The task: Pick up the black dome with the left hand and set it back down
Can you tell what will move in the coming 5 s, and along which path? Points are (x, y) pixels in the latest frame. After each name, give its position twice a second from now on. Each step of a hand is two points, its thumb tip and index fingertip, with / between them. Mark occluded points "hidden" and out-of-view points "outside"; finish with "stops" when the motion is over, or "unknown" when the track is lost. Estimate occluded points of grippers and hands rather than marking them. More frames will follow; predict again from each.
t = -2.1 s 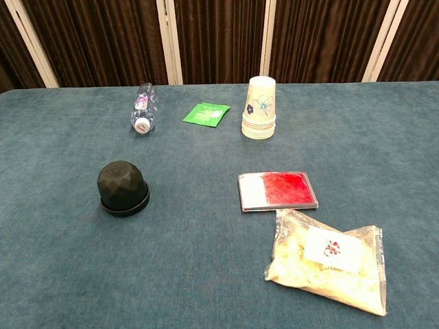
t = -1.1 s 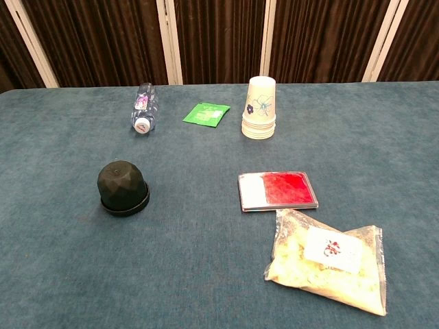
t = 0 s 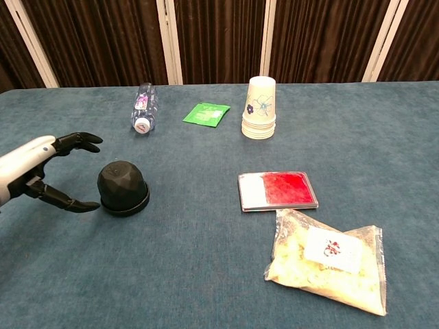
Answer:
black faceted dome: (122, 186) (122, 186) (122, 186) (122, 186) (122, 188) (123, 147) (111, 118) (106, 120) (117, 141) (116, 151) (82, 106)
black round base tray: (126, 197) (126, 197) (126, 197) (126, 197) (126, 198) (130, 157) (113, 125) (107, 126) (125, 155) (126, 169) (88, 119)
left robot hand: (99, 205)/(102, 141) (112, 219)/(116, 156) (125, 222)/(128, 159) (129, 219)/(130, 160) (128, 219)/(126, 168) (131, 182)/(128, 122) (110, 156)/(122, 88) (101, 157)/(121, 91) (118, 181)/(123, 115) (111, 181)/(122, 135) (81, 150)/(94, 72)

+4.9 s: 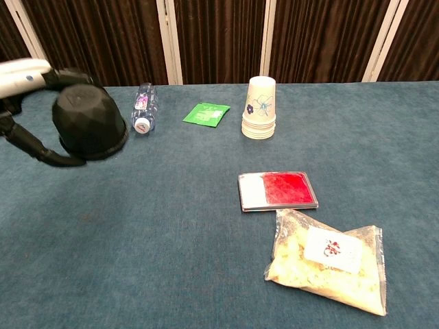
black faceted dome: (89, 121) (54, 66) (22, 87) (37, 98) (30, 59) (38, 96) (49, 129) (81, 149) (99, 173) (107, 182) (117, 184)
black round base tray: (94, 134) (63, 77) (33, 100) (44, 106) (39, 67) (52, 113) (60, 141) (86, 156) (102, 182) (110, 193) (120, 197)
left robot hand: (85, 162)/(100, 88) (62, 115)/(66, 29) (31, 133)/(27, 55) (41, 142)/(52, 66) (34, 110)/(44, 27) (42, 147)/(45, 71) (56, 169)/(56, 101) (85, 181)/(87, 125) (100, 203)/(104, 150) (106, 210)/(113, 159) (102, 201)/(119, 156)

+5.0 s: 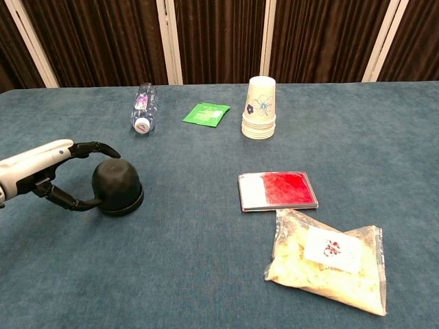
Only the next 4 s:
black faceted dome: (117, 184) (115, 186) (115, 186) (115, 186) (118, 184) (136, 171) (175, 186) (185, 190) (186, 190)
left robot hand: (102, 201)/(119, 156) (102, 206)/(119, 151) (110, 206)/(128, 151) (112, 197)/(128, 145) (116, 190)/(131, 143) (132, 176)/(147, 126) (168, 198)/(182, 140) (159, 187)/(176, 117) outside

